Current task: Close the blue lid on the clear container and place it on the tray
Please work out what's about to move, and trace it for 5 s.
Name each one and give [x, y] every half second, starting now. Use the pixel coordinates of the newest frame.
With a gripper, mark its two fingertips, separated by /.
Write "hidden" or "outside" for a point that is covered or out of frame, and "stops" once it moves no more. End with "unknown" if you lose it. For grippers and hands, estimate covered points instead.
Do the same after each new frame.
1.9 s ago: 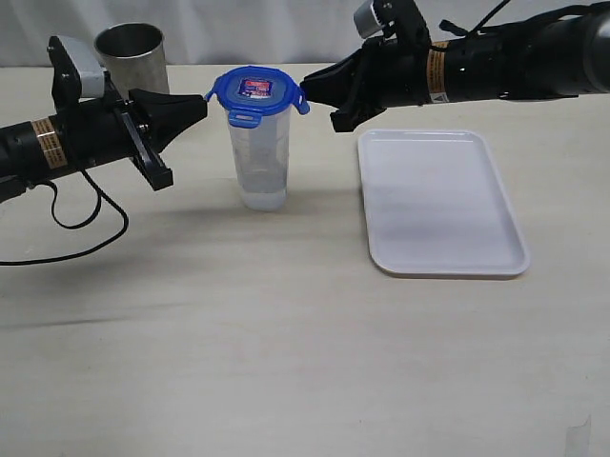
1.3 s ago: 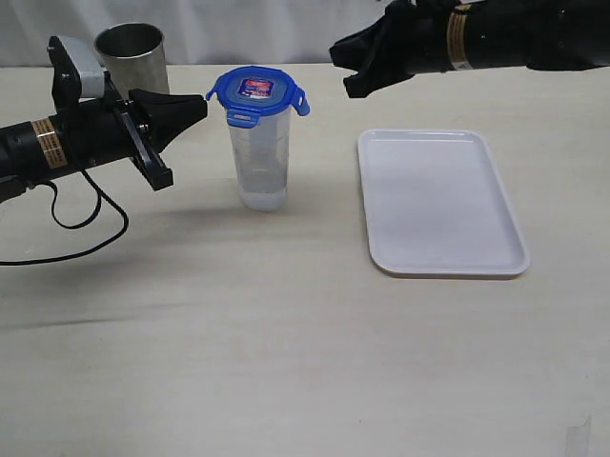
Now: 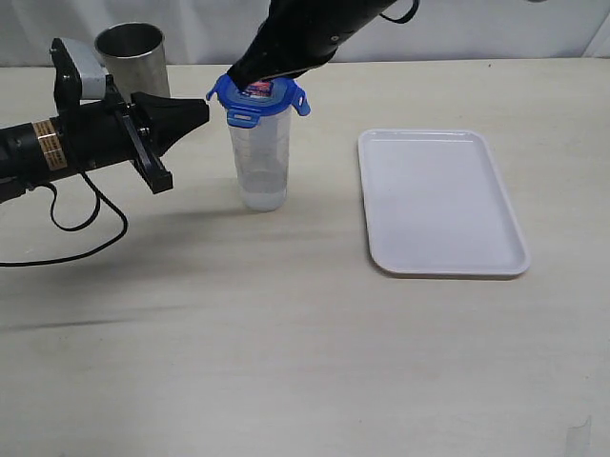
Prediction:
robot's left gripper: [207, 110]/[207, 110] [181, 87]/[181, 87] [197, 42]/[197, 42] [216, 76]/[216, 76] [215, 83]/[215, 83] [214, 83]/[214, 83] [214, 80]/[214, 80] [213, 76]/[213, 76] [198, 80]/[198, 80] [212, 83]/[212, 83] [212, 83]/[212, 83]
robot's right gripper: [261, 77]/[263, 75] [262, 88]/[264, 85] [264, 95]/[267, 93] [264, 95]/[267, 93] [271, 89]/[274, 87] [272, 85]/[275, 83] [276, 83]/[279, 81] [271, 70]/[281, 61] [292, 67]/[302, 57] stops

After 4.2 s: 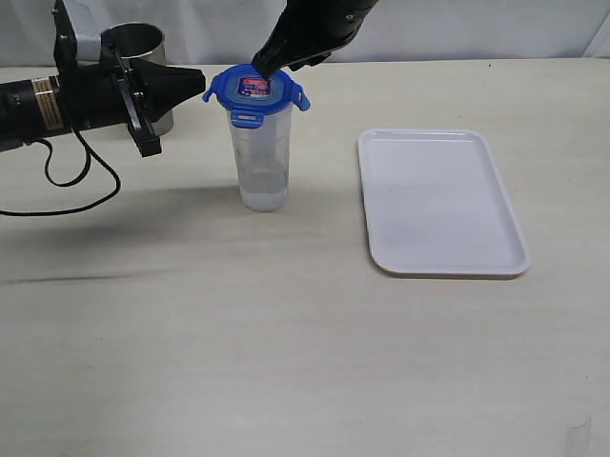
robot's left gripper: [206, 81]/[206, 81] [212, 83]/[212, 83] [208, 78]/[208, 78] [177, 112]/[177, 112] [169, 106]/[190, 149] [219, 134]/[240, 180] [242, 129]/[270, 177] [265, 136]/[291, 184] [265, 123]/[295, 168] [272, 128]/[300, 174] [274, 132]/[297, 170]
robot's right gripper: [290, 67]/[300, 58] [289, 67]/[300, 58] [289, 67]/[300, 58] [313, 16]/[325, 7] [351, 23]/[364, 14] [350, 23]/[363, 14] [350, 28]/[363, 19] [348, 28]/[361, 20] [345, 29]/[358, 21] [344, 29]/[358, 22] [344, 38]/[357, 30]

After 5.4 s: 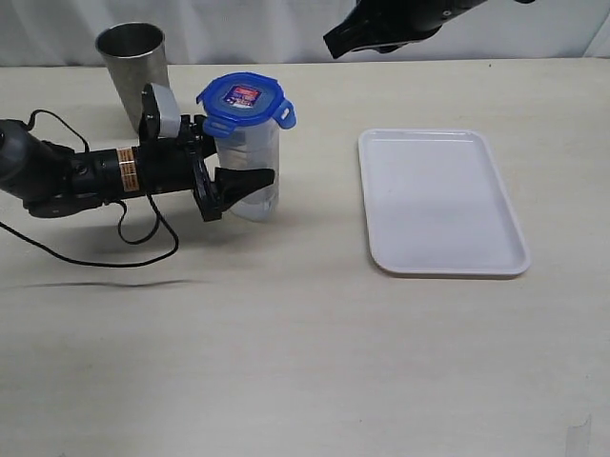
clear plastic container: [248, 159] [247, 169] [246, 179] [245, 188] [245, 188] [245, 187] stops
blue snap lid: [244, 101] [242, 112] [241, 123] [239, 132] [239, 132] [241, 130] [241, 128] stops
robot's left gripper: [256, 138]/[275, 177] [258, 162]/[271, 204] [257, 168]/[269, 212] [257, 168]/[269, 212] [256, 167]/[269, 210] stops
robot's right gripper: [345, 47]/[358, 39] [262, 71]/[283, 52] [229, 88]/[264, 57] [211, 157]/[236, 122] [207, 169]/[231, 134] [220, 180]/[229, 148] [221, 176]/[223, 143] [220, 188]/[227, 158] [221, 186]/[232, 143] [214, 194]/[225, 138] [223, 184]/[237, 128]

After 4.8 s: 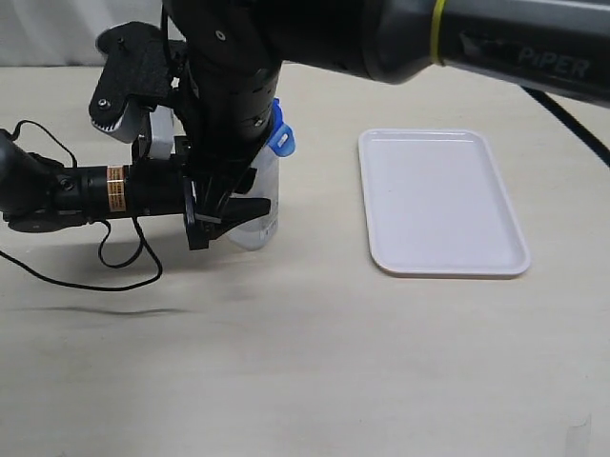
blue snap lid: [241, 125] [240, 122] [239, 121] [237, 121] [234, 113] [240, 129] [240, 127] [240, 127] [239, 127] [234, 124] [228, 122]
robot's right gripper: [225, 191]/[238, 135] [211, 168]/[228, 113] [219, 171]/[233, 127] [223, 179]/[233, 140] [225, 175]/[230, 139] [220, 181]/[229, 128] [207, 146]/[217, 86] [295, 146]/[281, 99] [291, 142]/[271, 104] [284, 154]/[269, 127] [271, 161]/[258, 135]

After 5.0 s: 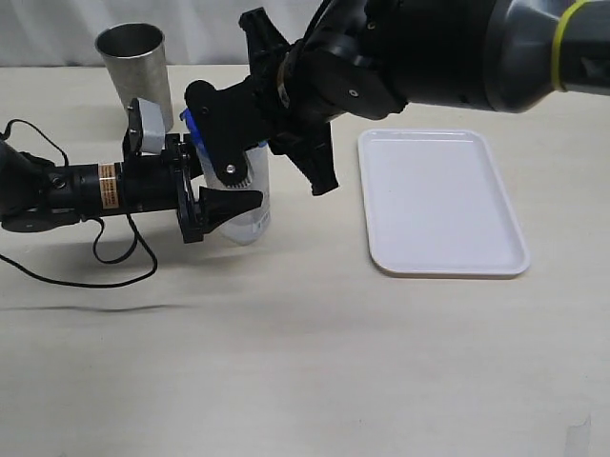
clear plastic container: [235, 176] [239, 180] [242, 181] [242, 181] [239, 182] [233, 182] [234, 176] [225, 173] [223, 184] [230, 188] [229, 191]
blue snap lid: [228, 122] [234, 130] [240, 142] [240, 148] [234, 151] [224, 155] [237, 142] [237, 141] [246, 166] [262, 177] [264, 183]
robot's left gripper: [248, 160]/[264, 200] [250, 160]/[265, 203] [254, 152]/[266, 207] [254, 152]/[265, 208] [254, 153]/[265, 210] [252, 154]/[262, 211] [251, 154]/[263, 209] [230, 148]/[244, 198] [236, 154]/[242, 213] [250, 163]/[253, 222] [250, 163]/[252, 223]
robot's right gripper: [271, 161]/[258, 135] [232, 167]/[234, 120] [242, 72]/[267, 42] [261, 140]/[280, 109] [245, 160]/[262, 133] [239, 166]/[251, 151] [236, 152]/[249, 142] [288, 130]/[306, 101] [246, 133]/[233, 85] [255, 159]/[236, 120] [254, 172]/[241, 149]

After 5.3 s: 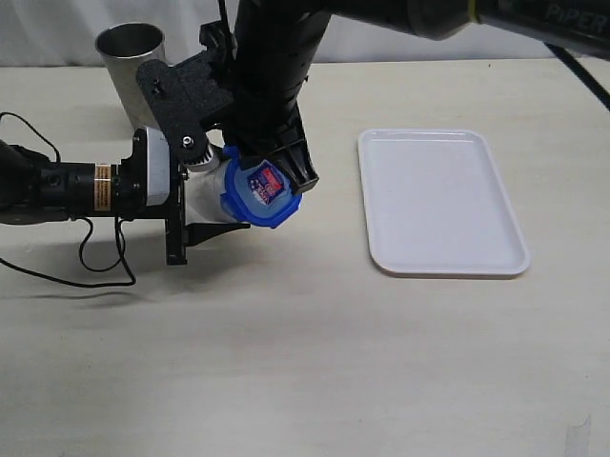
clear plastic container: [227, 193] [226, 197] [226, 201] [229, 210] [228, 197] [229, 180] [230, 173] stops
blue snap lid: [263, 187] [264, 194] [266, 202] [274, 219] [259, 195] [246, 156] [244, 142] [242, 138] stops
robot's left gripper: [249, 163]/[251, 223] [247, 165]/[248, 226] [247, 167]/[247, 228] [247, 177]/[243, 240] [243, 158]/[248, 218] [246, 155]/[255, 211] [243, 150]/[256, 202] stops
robot's right gripper: [249, 181]/[236, 160] [257, 191]/[245, 174] [255, 199]/[242, 183] [276, 213]/[262, 198] [226, 159]/[219, 144] [262, 33]/[263, 27] outside outside outside outside outside

